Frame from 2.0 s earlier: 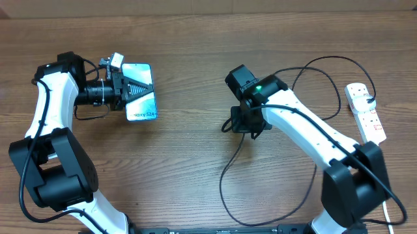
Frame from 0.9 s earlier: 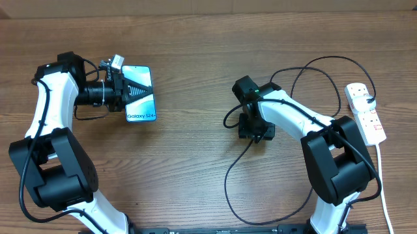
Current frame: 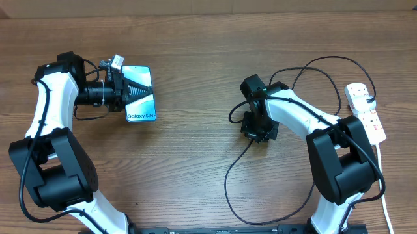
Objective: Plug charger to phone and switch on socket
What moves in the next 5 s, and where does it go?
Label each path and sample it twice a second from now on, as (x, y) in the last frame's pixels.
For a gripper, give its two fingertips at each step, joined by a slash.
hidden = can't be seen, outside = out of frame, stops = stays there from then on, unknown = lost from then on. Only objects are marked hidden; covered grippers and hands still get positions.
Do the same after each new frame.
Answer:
Galaxy smartphone: (139, 94) (139, 94) (139, 94) (139, 83) (142, 80) (145, 80) (145, 80) (149, 80) stops
black charger cable: (298, 131) (298, 130) (298, 130) (293, 130) (283, 130) (273, 130) (270, 129) stops
robot's left gripper: (150, 92)/(151, 92) (150, 92)/(150, 92) (150, 91)/(150, 91) (151, 77)/(151, 77) (157, 75)/(157, 75) (157, 75)/(157, 75) (157, 75)/(157, 75) (160, 76)/(160, 76) stops
robot's right gripper: (252, 137)/(258, 139) (253, 136)/(256, 137) (254, 134)/(254, 134) (225, 132)/(225, 132) (181, 142)/(181, 142) (161, 133)/(161, 133) (158, 127)/(158, 127) (157, 125)/(157, 125) stops

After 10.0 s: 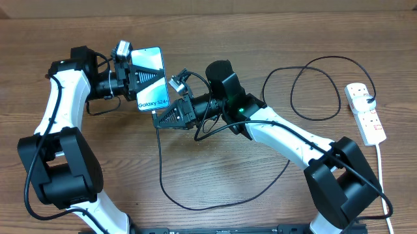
Galaxy smartphone: (150, 79) (150, 79) (150, 79) (150, 78) (150, 78) (150, 78) (150, 78) (148, 77) (144, 77) (136, 80) (132, 83)
black charger cable: (268, 127) (268, 127) (268, 127) (268, 127) (268, 127) (268, 127) (268, 127) (270, 126) (272, 127) (287, 129) (298, 131)
robot's left gripper: (162, 74)/(162, 74) (162, 74)/(162, 74) (162, 74)/(162, 74) (162, 74)/(162, 74) (162, 74)/(162, 74) (162, 74)/(162, 74) (162, 74)/(162, 74) (159, 73)/(159, 73) (156, 72)/(156, 72) (143, 78)/(143, 78) (143, 80)/(143, 80)
robot's right gripper: (156, 124)/(156, 124) (156, 122)/(156, 122) (158, 120)/(158, 120) (158, 120)/(158, 120) (158, 120)/(158, 120) (155, 120)/(155, 120) (158, 119)/(158, 119) (160, 115)/(160, 115) (164, 118)/(164, 118) (226, 133)/(226, 133) (257, 134)/(257, 134)

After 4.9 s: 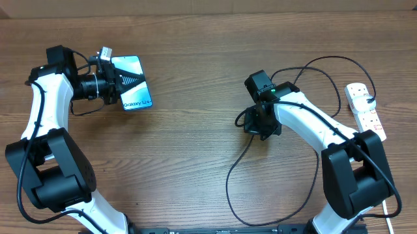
Galaxy smartphone: (132, 83) (133, 83) (134, 83) (134, 83) (135, 77) (143, 73) (151, 74) (156, 76) stops
black charger cable: (298, 131) (298, 131) (298, 131) (298, 131) (297, 131) (280, 131) (273, 129) (269, 128) stops
robot's left gripper: (143, 80)/(143, 80) (145, 80)/(145, 80) (146, 81)/(146, 81) (146, 81)/(146, 81) (146, 74)/(146, 74) (154, 68)/(154, 68) (160, 70)/(160, 70) (167, 72)/(167, 72) stops
robot's right gripper: (256, 132)/(256, 132) (255, 139)/(261, 140) (258, 141)/(262, 143) (260, 142)/(261, 142) (243, 134)/(243, 134) (175, 137)/(175, 137) (161, 127)/(161, 127) (160, 123)/(160, 123) (162, 118)/(162, 118) (162, 117)/(162, 117) (161, 115)/(161, 115)

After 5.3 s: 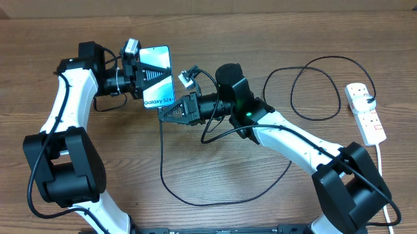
Galaxy smartphone: (157, 77) (162, 81) (159, 80) (162, 81) (167, 83) (172, 84) (196, 96) (218, 108) (216, 111) (211, 114) (205, 116)
black charger cable: (269, 125) (270, 128) (269, 127) (270, 128) (271, 129) (271, 129) (277, 132) (282, 134) (281, 135) stops
robot's left gripper: (170, 74)/(170, 73) (174, 77)/(174, 77) (172, 76)/(172, 76) (173, 76)/(173, 76) (179, 80)/(179, 80) (182, 80)/(182, 79) (173, 95)/(184, 83) (141, 108)/(166, 101) (137, 109)/(163, 102) stops
robot's right gripper: (162, 115)/(162, 115) (166, 108)/(172, 111) (160, 123)/(161, 123) (161, 121)/(162, 121) (170, 107)/(176, 109) (176, 97)/(176, 98) (204, 108)/(204, 108) (222, 120)/(222, 120) (217, 125)/(217, 125) (211, 126)/(211, 126) (206, 128)/(213, 130)

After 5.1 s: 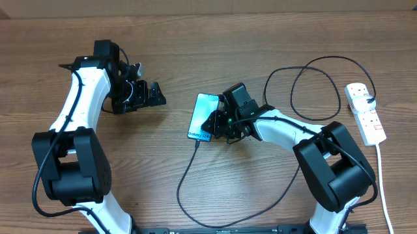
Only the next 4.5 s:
robot's right gripper: (205, 128)/(213, 130) (202, 125)/(220, 131) (228, 112)/(253, 123) (229, 112)/(254, 123) (258, 123)/(258, 123) (327, 106)/(350, 129) (395, 108)/(412, 138) (381, 112)/(402, 137) (375, 112)/(396, 136) (370, 115)/(391, 139)

